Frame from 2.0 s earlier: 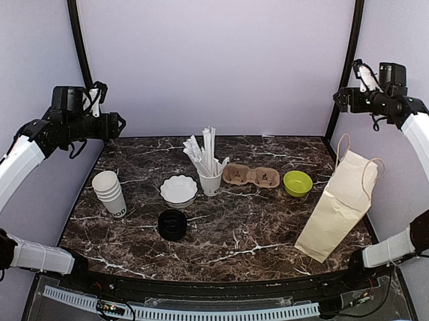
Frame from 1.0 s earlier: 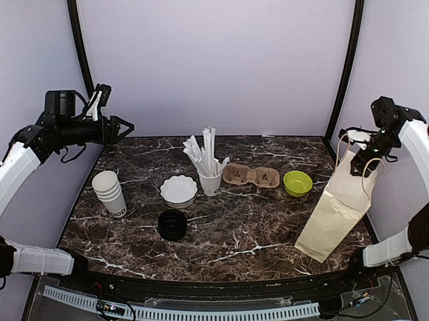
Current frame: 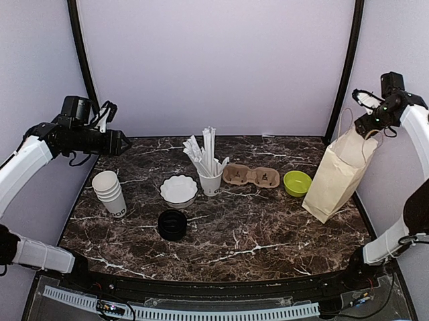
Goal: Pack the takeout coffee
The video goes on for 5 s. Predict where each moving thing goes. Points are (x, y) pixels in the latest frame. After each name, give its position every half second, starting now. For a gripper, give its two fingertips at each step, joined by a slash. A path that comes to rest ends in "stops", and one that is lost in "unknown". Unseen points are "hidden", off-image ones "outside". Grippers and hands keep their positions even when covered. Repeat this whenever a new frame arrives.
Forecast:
white paper cup: (109, 189) (109, 189) (109, 189) (108, 188) (104, 183) (101, 179) (97, 167) (99, 174) (102, 170) (109, 168) (108, 168)
stack of white paper cups: (111, 197) (111, 197) (111, 197) (110, 195) (107, 191) (103, 186) (99, 174) (101, 181) (106, 178) (116, 179) (115, 183)
robot's left gripper: (117, 145)/(130, 145) (111, 162)/(123, 162) (111, 175)/(120, 175) (112, 180)/(120, 181) (114, 181)/(115, 181) (107, 169)/(108, 169) (107, 156)/(108, 156) (105, 162)/(106, 162) (112, 159)/(112, 159) (114, 155)/(115, 155) (117, 163)/(117, 163)
robot's right gripper: (357, 131)/(376, 118) (305, 145)/(312, 123) (258, 198)/(260, 181) (255, 195)/(258, 178) (255, 194)/(258, 177) (255, 194)/(259, 177) (255, 193)/(259, 177) (254, 193)/(257, 176) (253, 194)/(256, 177) (251, 196)/(253, 179) (250, 199)/(253, 182)

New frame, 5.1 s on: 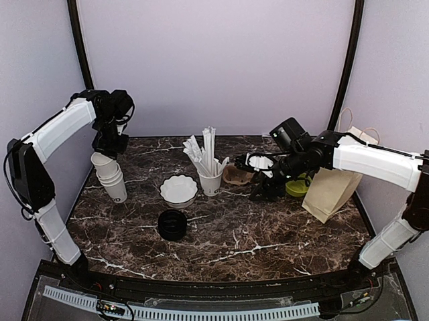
white paper cup: (107, 168) (143, 169) (202, 206) (232, 237) hidden (241, 230) stops
robot's left gripper: (115, 158)/(115, 158) (131, 129)/(132, 129) (199, 207)/(200, 207) (238, 242)/(239, 243) (246, 236)/(247, 241) (226, 212)/(232, 232) (177, 209)/(187, 222) (178, 217)/(187, 226) (179, 225)/(185, 231) (180, 227)/(183, 229) (182, 224)/(184, 226)
robot's right gripper: (250, 199)/(253, 182) (249, 188)/(252, 172) (265, 195)/(270, 183) (263, 180)/(270, 169) stops

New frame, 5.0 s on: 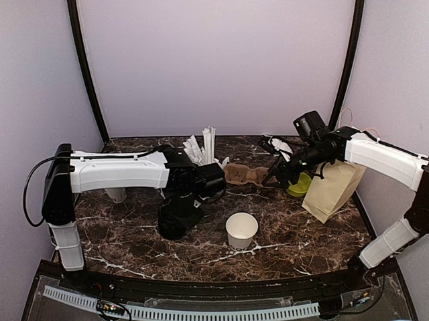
black cup lid: (172, 217) (190, 162) (238, 207) (279, 262) (276, 266) (276, 270) (276, 271) (276, 271) (276, 271) (276, 256) (269, 219)
robot's left gripper: (182, 222)/(184, 224) (197, 178)/(201, 181) (215, 112)/(218, 114) (213, 145)/(222, 153) (209, 164)/(224, 185) (206, 158)/(224, 177) (203, 160)/(221, 179) (199, 162)/(218, 180) stops
robot's right gripper: (264, 184)/(270, 172) (260, 167)/(265, 156) (239, 125)/(238, 117) (265, 137)/(274, 129) (295, 241)/(289, 213) (292, 271)/(278, 243) (287, 278)/(272, 250) (285, 281)/(271, 257) (284, 282)/(271, 260) (286, 277)/(275, 258) (276, 224)/(272, 200)

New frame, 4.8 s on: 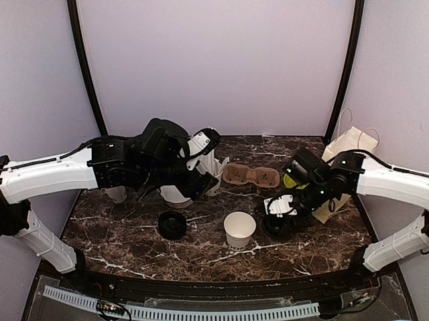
black cup lid: (277, 225) (252, 206) (244, 215) (241, 217) (241, 221) (240, 223) stops
robot's left gripper: (198, 163)/(216, 182) (186, 163)/(204, 181) (176, 157)/(196, 174) (175, 160)/(195, 178) (175, 163)/(195, 181) (175, 165)/(194, 182) (175, 165)/(195, 183) (176, 167)/(195, 185) (177, 168)/(196, 186) (177, 168)/(196, 186) (178, 171)/(198, 188)
robot's right gripper: (281, 234)/(276, 211) (255, 215)/(251, 193) (249, 224)/(244, 203) (244, 226)/(239, 205) (246, 229)/(240, 209) (245, 232)/(239, 211) (243, 233)/(237, 212) (242, 232)/(236, 211) (245, 233)/(239, 213) stops

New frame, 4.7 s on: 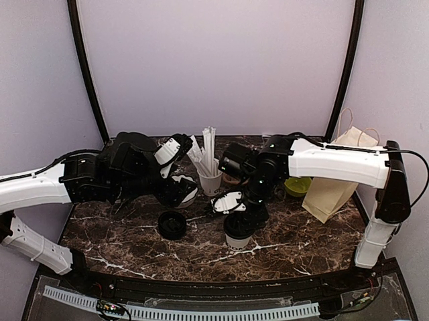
robot's left gripper: (177, 168)/(196, 186) (185, 185)/(204, 201) (190, 197)/(206, 203) (204, 221)/(214, 219) (215, 225)/(223, 222) (220, 226)/(228, 223) (220, 226)/(227, 224) (220, 224)/(226, 223) (217, 216)/(226, 214) (221, 208)/(231, 208) (222, 210)/(232, 210)
robot's right gripper: (243, 233)/(238, 212) (246, 235)/(239, 210) (254, 209)/(253, 186) (267, 210)/(270, 205) (260, 220)/(263, 218) (258, 223)/(260, 221) (257, 225)/(260, 224) (257, 225)/(261, 225) (257, 219)/(260, 216) (258, 224)/(262, 219) (251, 208)/(256, 202)

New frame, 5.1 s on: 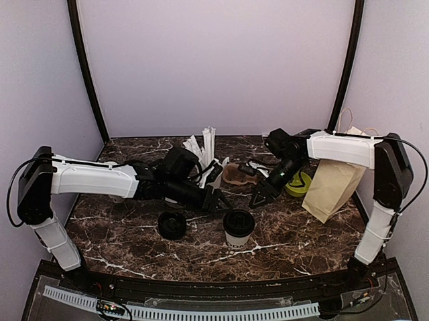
white paper cup: (239, 230) (239, 230) (238, 226) (236, 216) (236, 216) (236, 216) (235, 216) (234, 216) (233, 216) (231, 217) (229, 217)
black cup lid: (239, 221) (239, 221) (238, 217) (237, 208) (237, 207) (237, 207) (236, 207) (234, 207) (233, 207) stops
robot's left gripper: (221, 211)/(231, 210) (216, 214)/(225, 214) (217, 212)/(226, 213) (220, 213)/(227, 213) (214, 207)/(222, 206) (217, 201)/(224, 200) (219, 200)/(226, 199) (218, 202)/(222, 201) (212, 206)/(218, 205) (206, 203)/(216, 203) (215, 192)/(228, 209)
robot's right gripper: (251, 207)/(256, 202) (260, 219)/(263, 212) (252, 233)/(255, 226) (253, 216)/(258, 210) (254, 212)/(259, 207) (250, 211)/(255, 207) (250, 212)/(254, 210) (249, 211)/(255, 210) (248, 206)/(254, 203) (249, 200)/(254, 194) (259, 194)/(261, 183)

